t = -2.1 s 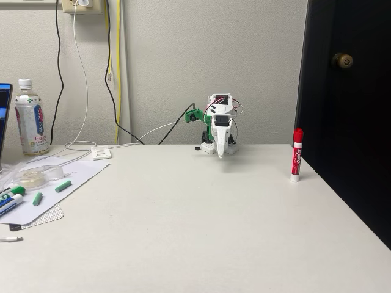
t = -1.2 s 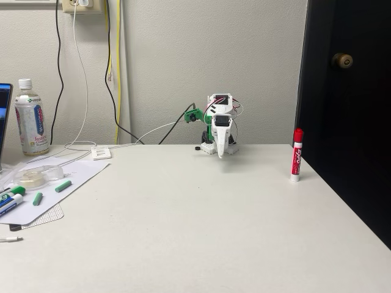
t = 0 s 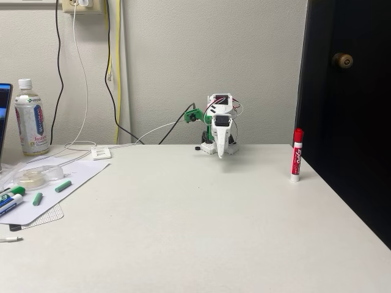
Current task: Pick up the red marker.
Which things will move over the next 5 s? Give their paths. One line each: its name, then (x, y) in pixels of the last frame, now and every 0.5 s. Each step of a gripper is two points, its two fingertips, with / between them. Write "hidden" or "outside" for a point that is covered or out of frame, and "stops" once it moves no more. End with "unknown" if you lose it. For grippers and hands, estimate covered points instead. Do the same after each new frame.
white robot gripper: (221, 158)/(221, 157) (221, 155)/(221, 154) (230, 139)/(231, 137) (246, 113)/(247, 111) (265, 99)/(266, 96) (280, 101)/(281, 98) (284, 104)/(285, 102) (286, 114)/(287, 112) (282, 124)/(283, 122) (278, 132)/(280, 130) (277, 136)/(280, 135)

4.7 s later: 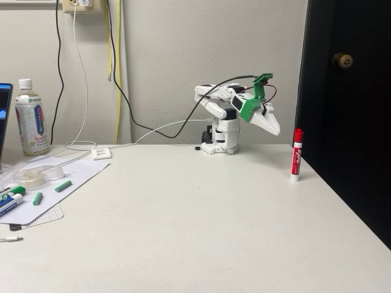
white robot gripper: (277, 135)/(279, 133) (276, 137)/(280, 136) (275, 140)/(281, 139) (277, 142)/(284, 142) (282, 144)/(291, 143) (284, 147)/(293, 145) (285, 149)/(296, 147) (287, 153)/(298, 150) (289, 157)/(301, 154) (292, 159)/(304, 156) (295, 159)/(307, 156)

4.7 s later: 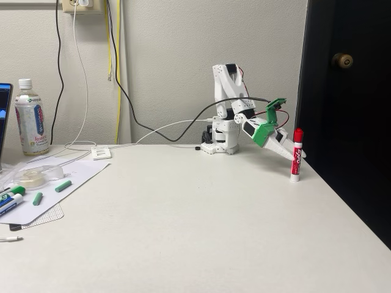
red marker: (297, 155) (297, 155) (297, 155) (297, 155) (293, 155) (276, 157) (259, 159) (254, 163) stops
white robot gripper: (294, 160)/(305, 156) (296, 159)/(308, 155) (299, 158)/(310, 154) (298, 159)/(307, 156) (296, 161)/(303, 158) (295, 161)/(300, 158) (294, 162)/(296, 159) (293, 162)/(295, 159) (293, 147)/(295, 145) (280, 137)/(282, 134) (267, 126)/(270, 123)

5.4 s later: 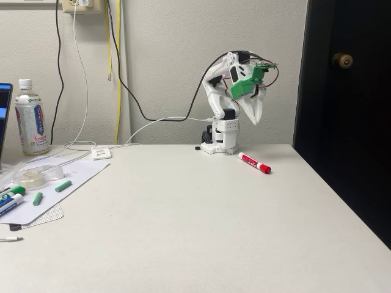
white robot gripper: (255, 125)/(258, 122) (250, 130)/(252, 128) (246, 135)/(249, 133) (245, 141)/(249, 140) (243, 150)/(250, 148) (241, 157)/(251, 153) (239, 161)/(252, 157) (239, 164)/(255, 160) (240, 165)/(252, 161) (241, 165)/(247, 162) (243, 165)/(252, 161)

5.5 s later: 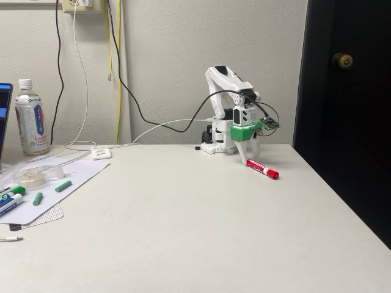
red marker: (261, 168) (264, 167) (264, 167) (264, 168) (274, 156) (284, 141) (280, 126) (260, 110) (240, 95) (231, 103) (225, 115)
white robot gripper: (246, 164)/(257, 161) (253, 167)/(266, 162) (256, 167)/(265, 162) (256, 167)/(264, 162) (265, 155)/(273, 151) (276, 141)/(286, 136) (277, 127)/(285, 123) (262, 112)/(267, 106) (248, 96)/(249, 89) (238, 105)/(239, 98) (233, 117)/(233, 110)

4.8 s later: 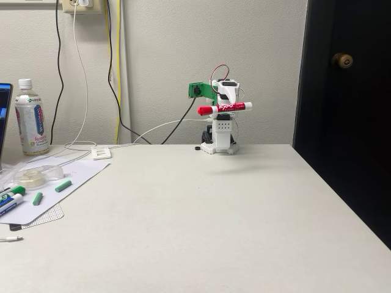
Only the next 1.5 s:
red marker: (225, 109) (225, 126) stops
white robot gripper: (232, 110)/(233, 103) (233, 128)/(234, 120) stops

